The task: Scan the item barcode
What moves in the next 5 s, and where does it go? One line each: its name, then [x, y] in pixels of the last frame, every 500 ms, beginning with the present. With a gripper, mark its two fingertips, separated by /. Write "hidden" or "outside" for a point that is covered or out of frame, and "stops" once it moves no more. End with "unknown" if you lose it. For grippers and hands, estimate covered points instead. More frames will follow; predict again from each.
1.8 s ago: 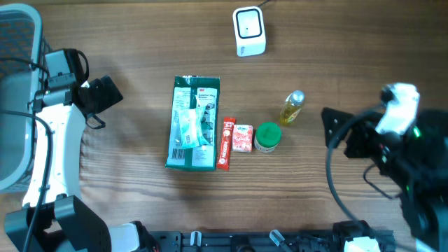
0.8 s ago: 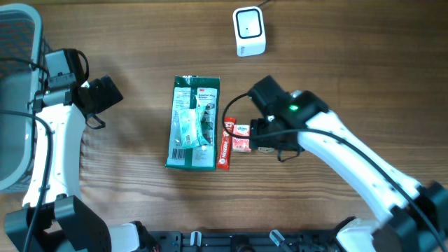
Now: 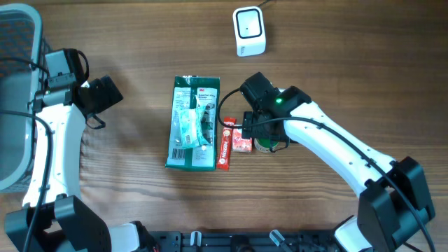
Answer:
small jar with green lid: [267, 137] [267, 137] [267, 137] [267, 137] [267, 137] [267, 137] [268, 138] [271, 141] stops
robot's right gripper: [252, 131]/[287, 134] [250, 137]/[282, 141] [249, 137]/[281, 141] [254, 133]/[283, 138] [255, 135]/[280, 141] [255, 133]/[282, 137] [256, 135]/[280, 138] [265, 143]/[288, 143] [264, 139]/[288, 137] [259, 135]/[292, 130] [261, 140]/[289, 143]

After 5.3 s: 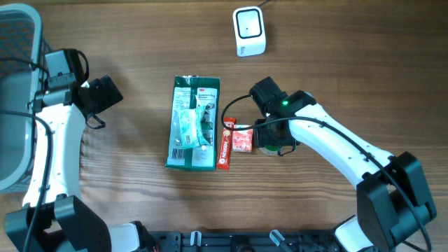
small jar with green lid: [272, 139] [271, 138] [270, 140] [269, 141] [269, 141] [268, 141] [268, 141] [269, 141] [269, 142] [256, 146] [241, 150]
robot's right gripper: [263, 140]/[284, 139] [260, 139]/[282, 133] [254, 145]/[286, 138] [250, 138]/[282, 137] [254, 138]/[287, 140] [255, 138]/[288, 141] [254, 138]/[287, 141] [253, 135]/[286, 139] [258, 140]/[281, 143] [245, 137]/[267, 139] [216, 146]/[235, 157]

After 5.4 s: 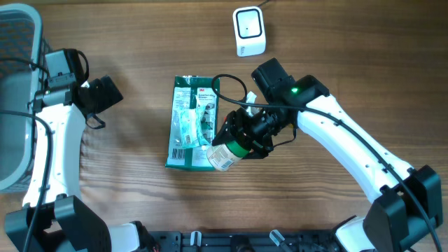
small jar with green lid: [228, 153] [243, 91] [259, 28] [244, 8] hidden [243, 7] hidden [360, 111] stops
robot's right gripper: [215, 145]/[234, 157] [229, 129]/[249, 136] [258, 22]/[283, 24] [234, 9]/[255, 6] outside [236, 5]/[256, 4] outside [351, 104]/[371, 114] [361, 69]/[394, 87] [321, 83]/[345, 98] [288, 88]/[317, 101]

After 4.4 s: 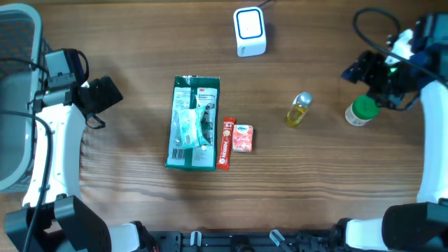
yellow bottle with silver cap: [299, 109] [299, 109] [299, 109] [299, 109] [297, 111] [252, 99] [264, 94] [275, 89] [270, 59] [264, 30] [259, 7]
robot's right gripper: [341, 77]/[364, 94] [292, 86]/[322, 99] [288, 97]/[312, 108] [295, 102]/[315, 111] [296, 103]/[309, 109] [266, 95]/[272, 94] [264, 96]/[263, 96] [283, 84]/[295, 86] [294, 26]/[311, 26] [248, 0]/outside [243, 12]/[250, 2]

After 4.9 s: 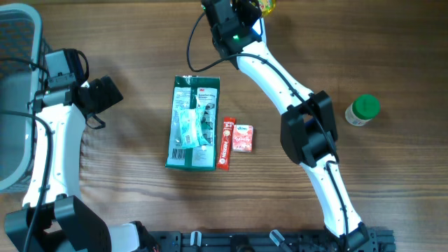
yellow bottle with silver cap: [260, 6] [256, 10] [255, 11] [303, 39] [350, 71] [352, 88] stops
pink tissue pack: [242, 139] [242, 139] [242, 139] [242, 139] [242, 139] [242, 139] [243, 137] [246, 130] [249, 123] [249, 116] [247, 112]
robot's right gripper: [247, 12]/[254, 2] [243, 16]/[250, 6] [240, 17]/[247, 8] [302, 18]/[318, 11] [349, 63]/[364, 66] [340, 73]/[375, 80] [310, 68]/[323, 70] [232, 132]/[233, 132] [252, 144]/[252, 144] [265, 119]/[267, 119] [249, 131]/[253, 132]

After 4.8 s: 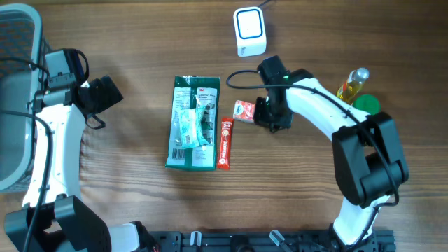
pink tissue pack: [247, 112] [247, 112] [247, 111] [245, 106] [243, 102] [242, 102] [242, 102] [243, 103] [244, 101] [244, 107] [248, 114]
robot's right gripper: [262, 126]/[264, 126] [249, 123]/[254, 124] [251, 122]/[255, 122] [261, 118]/[265, 118] [254, 84]/[264, 87] [248, 105]/[255, 109] [245, 103]/[253, 108] [241, 107]/[250, 112] [245, 103]/[253, 108] [249, 107]/[252, 108] [250, 118]/[265, 119]

